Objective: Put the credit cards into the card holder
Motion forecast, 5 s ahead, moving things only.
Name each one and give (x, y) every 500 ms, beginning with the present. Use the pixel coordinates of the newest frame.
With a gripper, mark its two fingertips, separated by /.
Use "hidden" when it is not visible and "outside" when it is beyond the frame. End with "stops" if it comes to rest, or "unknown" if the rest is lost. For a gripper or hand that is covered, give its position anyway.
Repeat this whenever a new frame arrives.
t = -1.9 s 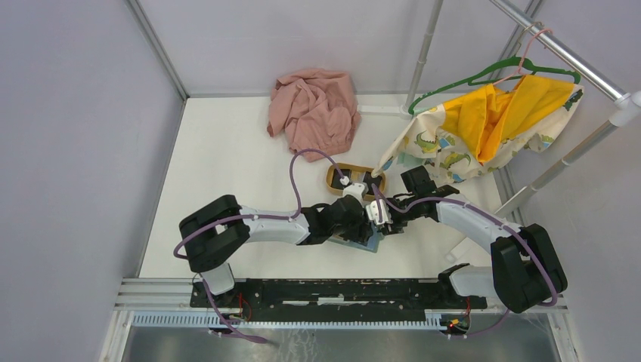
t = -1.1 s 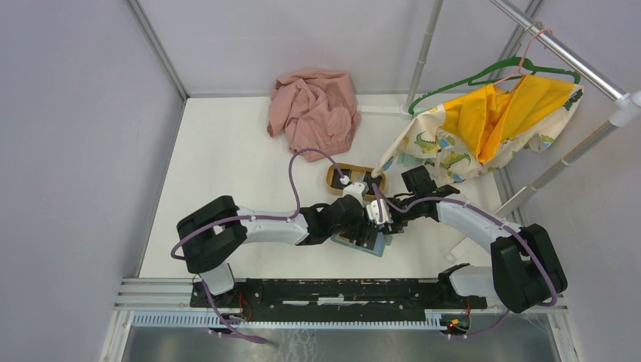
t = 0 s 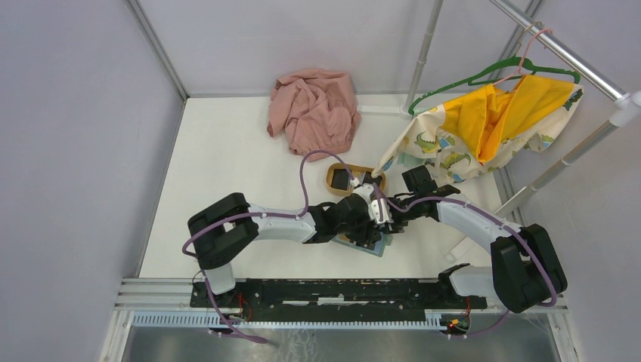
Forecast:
robot's left gripper: (367, 233)/(379, 237) (362, 232)/(374, 237) (363, 231)/(375, 235) (369, 234)/(380, 239) (369, 233)/(376, 236) (369, 233)/(376, 236) (368, 234)/(377, 237) (359, 231)/(369, 234) (328, 213)/(340, 215) (320, 212)/(332, 215) (330, 223)/(341, 228)
robot's right gripper: (377, 230)/(373, 214) (378, 228)/(374, 212) (378, 228)/(374, 212) (380, 229)/(376, 214) (385, 232)/(380, 220) (385, 246)/(379, 237) (380, 237)/(376, 228) (375, 230)/(372, 222) (362, 225)/(361, 215) (356, 222)/(357, 208) (361, 220)/(361, 207)

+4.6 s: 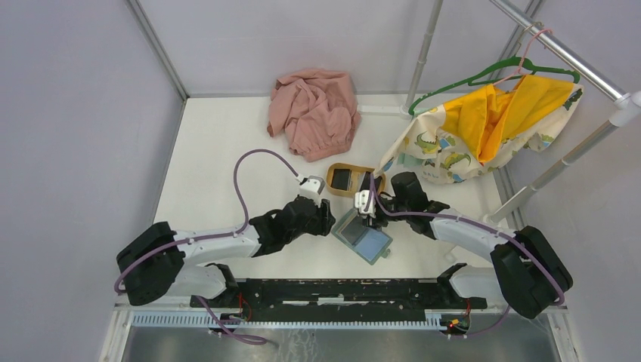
robot's left gripper: (322, 215)/(334, 219) (333, 225)/(344, 231) (338, 227)/(342, 229) (339, 236)/(342, 237) (338, 236)/(341, 238) (322, 210)/(334, 215) (304, 166)/(326, 168) (318, 171)/(337, 175) (320, 172)/(334, 175) stops
robot's right gripper: (356, 222)/(356, 208) (362, 221)/(362, 208) (362, 221)/(362, 209) (364, 220)/(364, 209) (364, 218)/(365, 207) (366, 214)/(366, 202) (355, 166)/(358, 150) (345, 166)/(352, 156) (343, 169)/(354, 167) (343, 170)/(353, 170) (342, 172)/(352, 175)

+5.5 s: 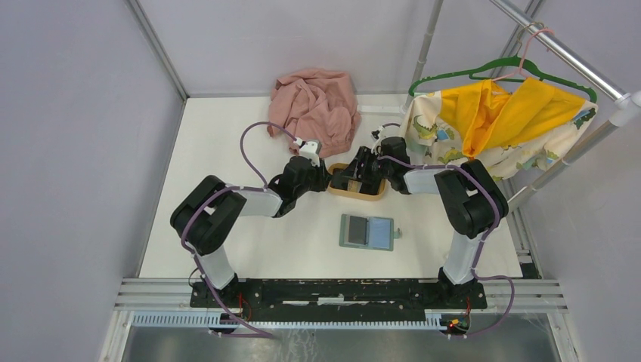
robot's right gripper: (341, 174)/(349, 176) (340, 172)/(347, 175) (338, 170)/(344, 172) (337, 175)/(343, 178) (337, 179)/(343, 181) (338, 178)/(344, 180) (340, 177)/(345, 179) (343, 174)/(348, 175) (347, 174)/(351, 175) (350, 170)/(353, 171) (355, 172)/(355, 172)

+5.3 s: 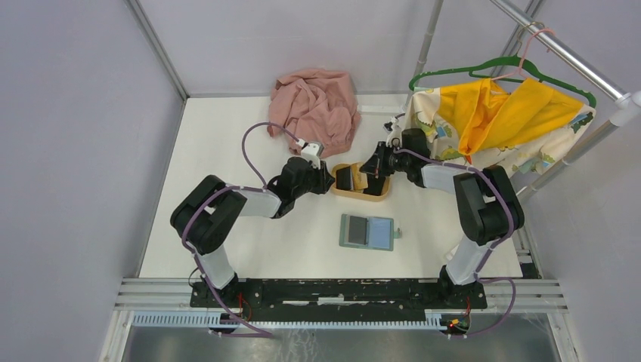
gold credit card: (361, 179) (360, 186) (361, 196) (364, 202) (358, 218) (359, 218) (361, 217) (355, 224) (353, 226) (356, 224) (362, 222)
robot's left gripper: (330, 178)/(334, 179) (322, 172)/(334, 176) (308, 186)/(323, 195) (339, 221)/(348, 242) (348, 218)/(355, 235) (357, 228)/(357, 228) (359, 228)/(359, 228) (349, 237)/(349, 237) (348, 236)/(348, 236) (343, 229)/(344, 230) (318, 216)/(334, 231)
robot's right gripper: (361, 168)/(361, 168) (359, 163)/(359, 163) (364, 191)/(364, 191) (365, 198)/(365, 198) (358, 214)/(358, 214) (357, 218)/(357, 218) (359, 227)/(355, 205) (361, 228)/(358, 207) (359, 224)/(357, 213) (358, 220)/(358, 220) (368, 218)/(368, 218)

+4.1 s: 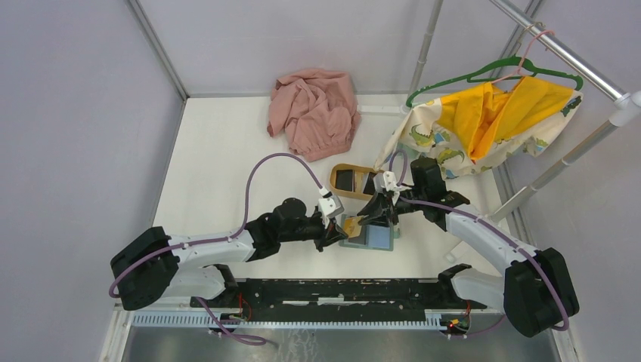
gold credit card: (353, 226) (358, 224) (363, 222) (370, 224) (375, 225) (378, 223) (379, 224) (379, 226) stops
robot's left gripper: (347, 235)/(347, 235) (338, 224)/(341, 228) (319, 217)/(334, 231) (324, 223)/(338, 232) (329, 223)/(342, 229) (330, 221)/(345, 227) (333, 223)/(346, 228) stops
robot's right gripper: (358, 222)/(357, 215) (359, 219)/(359, 219) (372, 221)/(372, 221) (377, 218)/(377, 218) (383, 221)/(383, 221) (387, 218)/(387, 218) (387, 220)/(387, 220) stops

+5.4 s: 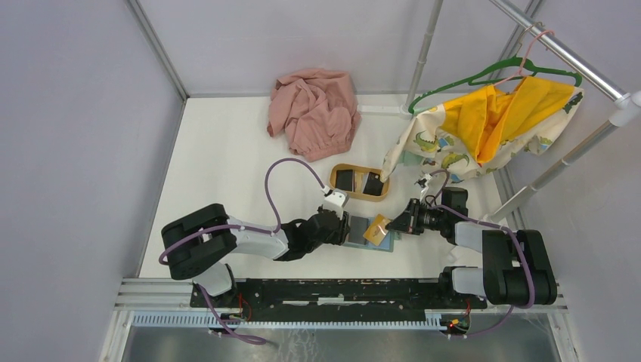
robot's left gripper: (341, 224)/(349, 227) (341, 224)/(349, 228) (342, 225)/(350, 228) (343, 225)/(351, 229) (344, 225)/(352, 230) (345, 217)/(358, 224) (358, 232)/(371, 239) (384, 238)/(391, 242) (379, 236)/(387, 240) (374, 231)/(387, 237) (367, 227)/(380, 233)
robot's right gripper: (386, 226)/(386, 226) (379, 229)/(379, 229) (379, 229)/(379, 229) (377, 229)/(377, 229) (375, 228)/(375, 228) (374, 228)/(374, 228) (373, 228)/(373, 228) (372, 228)/(373, 228) (372, 228)/(373, 228) (370, 226)/(372, 227) (369, 222)/(373, 222)

